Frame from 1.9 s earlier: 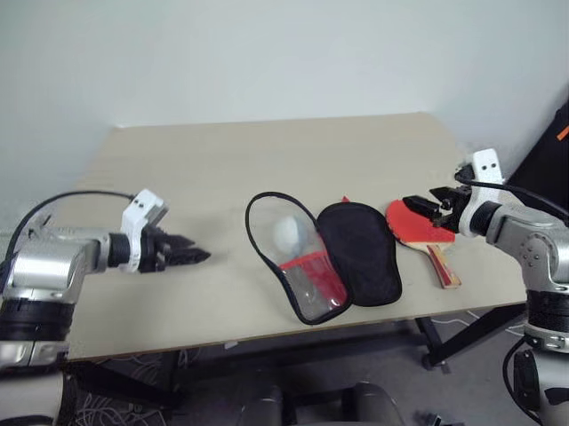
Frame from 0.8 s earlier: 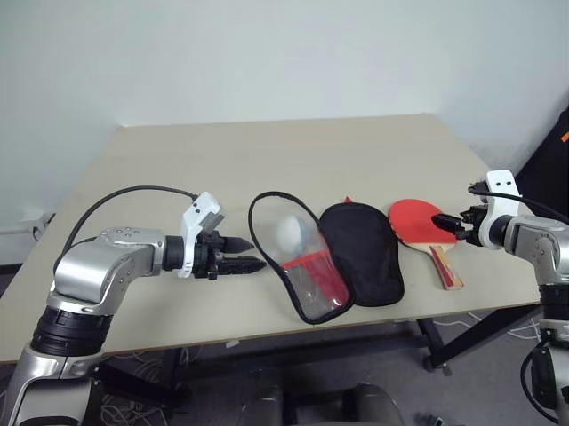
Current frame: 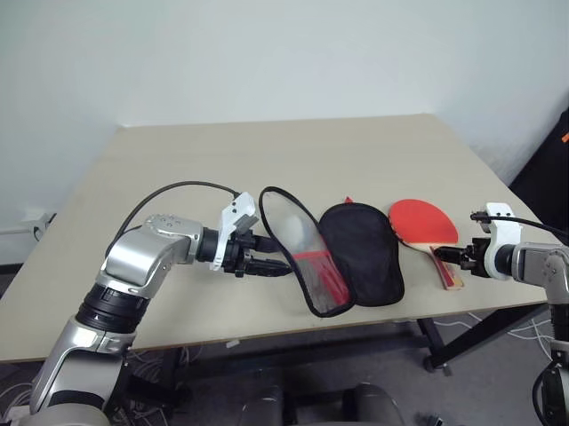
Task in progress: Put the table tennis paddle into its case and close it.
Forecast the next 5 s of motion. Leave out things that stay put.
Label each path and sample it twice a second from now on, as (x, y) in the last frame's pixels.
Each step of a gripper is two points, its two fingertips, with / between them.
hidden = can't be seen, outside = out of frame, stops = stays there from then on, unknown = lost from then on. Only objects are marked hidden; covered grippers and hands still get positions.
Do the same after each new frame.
red table tennis paddle: (425, 233) (424, 233) (416, 229) (400, 218) (374, 224) (359, 235) (358, 239) (359, 240) stops
red and black paddle case: (333, 253) (325, 256) (325, 256) (325, 256) (325, 256) (325, 256) (325, 256) (325, 256) (325, 256) (358, 241) (365, 251)
left gripper: (293, 270)/(283, 246) (258, 265)/(250, 244) (254, 249)/(245, 227) (257, 246)/(248, 227) (263, 241)/(253, 223) (268, 238)/(259, 221) (266, 240)/(258, 225) (252, 244)/(246, 233) (252, 256)/(247, 248) (344, 226)/(340, 219) (346, 243)/(337, 233)
right gripper: (434, 252)/(461, 249) (420, 259)/(444, 255) (420, 254)/(433, 251) (403, 242)/(416, 239) (380, 246)/(392, 242) (366, 258)/(379, 253) (365, 251)/(382, 244) (368, 224)/(394, 217) (374, 195)/(407, 187) (453, 127)/(494, 128) (446, 145)/(485, 151)

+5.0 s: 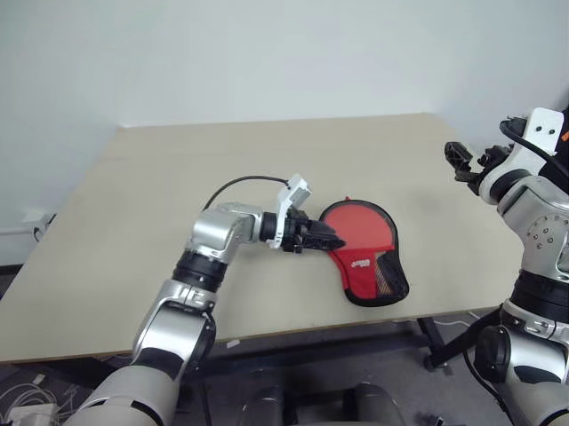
red table tennis paddle: (363, 240) (363, 240) (364, 240) (365, 239) (365, 239) (366, 239) (369, 243) (361, 256) (350, 270) (346, 274) (344, 275)
red and black paddle case: (365, 251) (365, 251) (365, 251) (367, 250) (368, 250) (369, 251) (372, 255) (364, 269) (352, 284) (348, 287) (345, 289)
blue plush zipper charm: hidden hidden (297, 234) (297, 234) (294, 235) (293, 235) (293, 237) (289, 239) (284, 241) (281, 242) (279, 243)
left gripper: (346, 243)/(337, 233) (350, 258)/(343, 251) (355, 272)/(349, 269) (368, 260)/(360, 258) (355, 262)/(349, 260) (351, 264)/(347, 262) (354, 269)/(350, 268) (342, 284)/(338, 282) (327, 300)/(323, 298) (312, 281)/(307, 278) (293, 245)/(286, 240)
right gripper: (446, 145)/(485, 151) (422, 183)/(456, 179) (398, 221)/(427, 208) (407, 216)/(437, 206) (415, 213)/(448, 206) (418, 212)/(451, 206) (416, 212)/(449, 206) (410, 212)/(442, 205) (402, 211)/(434, 204) (382, 218)/(411, 208) (351, 230)/(377, 217)

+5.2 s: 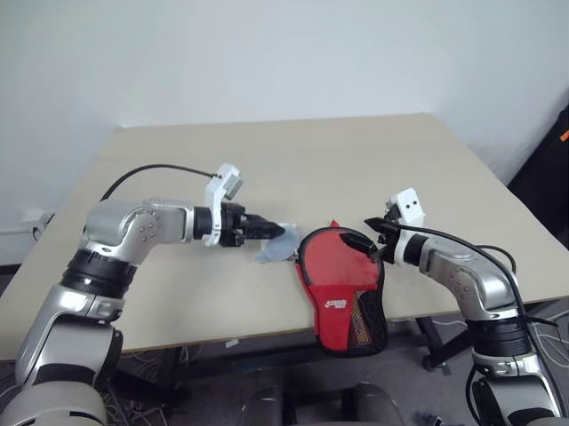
blue plush zipper charm: (278, 243) (281, 245) (283, 246) (284, 244) (289, 235) (284, 219) (303, 209) (338, 207) (356, 214) (347, 207) (343, 202)
left gripper: (285, 231)/(278, 225) (292, 236)/(279, 225) (297, 249)/(283, 236) (296, 246)/(290, 242) (298, 235)/(293, 232) (294, 218)/(290, 215) (314, 207)/(309, 204) (348, 205)/(343, 202) (372, 220)/(363, 211) (344, 215)/(328, 195) (329, 233)/(317, 208)
right gripper: (339, 234)/(364, 220) (328, 245)/(345, 237) (320, 255)/(331, 250) (323, 257)/(333, 251) (322, 260)/(333, 253) (321, 261)/(332, 254) (322, 262)/(333, 255) (325, 264)/(336, 257) (325, 264)/(336, 257) (327, 258)/(338, 251) (339, 241)/(350, 235)

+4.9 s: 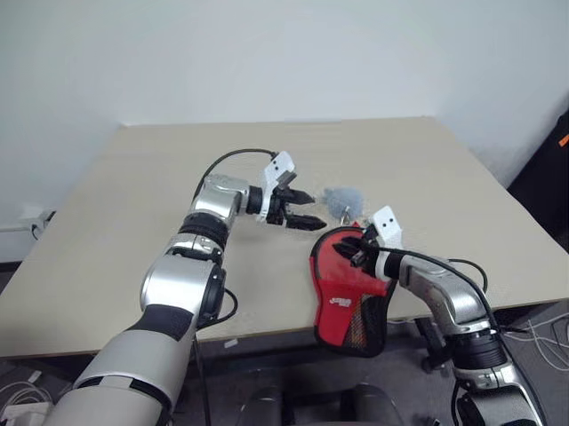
red table tennis paddle: (352, 276) (352, 276) (352, 276) (355, 275) (355, 278) (346, 282) (337, 286) (318, 291) (314, 290) (322, 289) (322, 289)
red and black paddle case: (353, 289) (353, 289) (353, 289) (356, 289) (357, 293) (349, 296) (340, 300) (323, 305) (318, 304) (326, 304) (326, 304)
blue plush zipper charm: (343, 202) (343, 202) (343, 202) (343, 202) (340, 204) (332, 209) (325, 214) (300, 221) (298, 221) (307, 219) (307, 219)
left gripper: (327, 225)/(315, 201) (338, 264)/(327, 239) (331, 255)/(320, 249) (338, 260)/(330, 258) (333, 267)/(327, 264) (320, 270)/(314, 268) (308, 272)/(301, 272) (289, 285)/(283, 283) (252, 259)/(244, 256) (275, 225)/(258, 212) (318, 271)/(305, 248)
right gripper: (333, 245)/(343, 239) (365, 223)/(377, 219) (372, 225)/(383, 222) (374, 226)/(385, 224) (376, 226)/(388, 225) (378, 226)/(389, 225) (379, 226)/(390, 225) (374, 228)/(386, 225) (370, 228)/(381, 225) (368, 218)/(380, 216) (358, 201)/(370, 199)

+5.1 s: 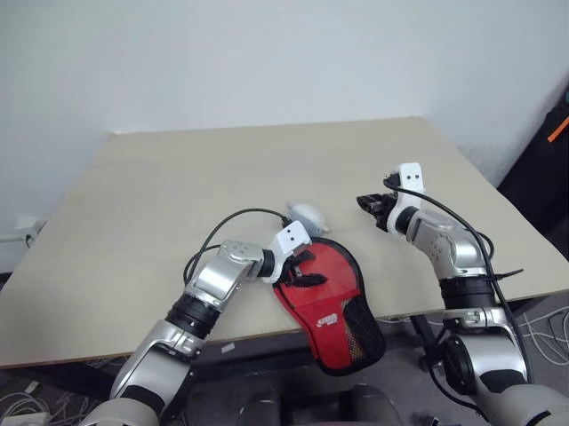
red table tennis paddle: (322, 289) (322, 289) (322, 289) (323, 290) (325, 291) (331, 292) (340, 294) (347, 295) (353, 296) (349, 295) (340, 291)
red and black paddle case: (326, 304) (326, 304) (326, 304) (328, 305) (330, 305) (335, 306) (344, 308) (351, 310) (357, 311) (353, 308) (343, 306)
blue plush zipper charm: (307, 219) (307, 219) (302, 220) (325, 221) (354, 224) (382, 238) (414, 288) (434, 327) (453, 363) (438, 366) (438, 379)
left gripper: (327, 280)/(315, 256) (325, 280)/(313, 256) (325, 280)/(312, 256) (327, 280)/(314, 256) (329, 280)/(315, 256) (335, 281)/(320, 258) (340, 281)/(325, 258) (343, 282)/(328, 259) (344, 282)/(329, 259) (335, 277)/(321, 255) (301, 257)/(287, 241)
right gripper: (357, 198)/(368, 195) (297, 216)/(322, 209) (298, 224)/(313, 216) (324, 227)/(334, 219) (354, 230)/(361, 221) (385, 246)/(390, 237) (422, 293)/(432, 284) (442, 335)/(454, 326) (463, 373)/(477, 362) (450, 335)/(465, 308) (421, 251)/(440, 235)

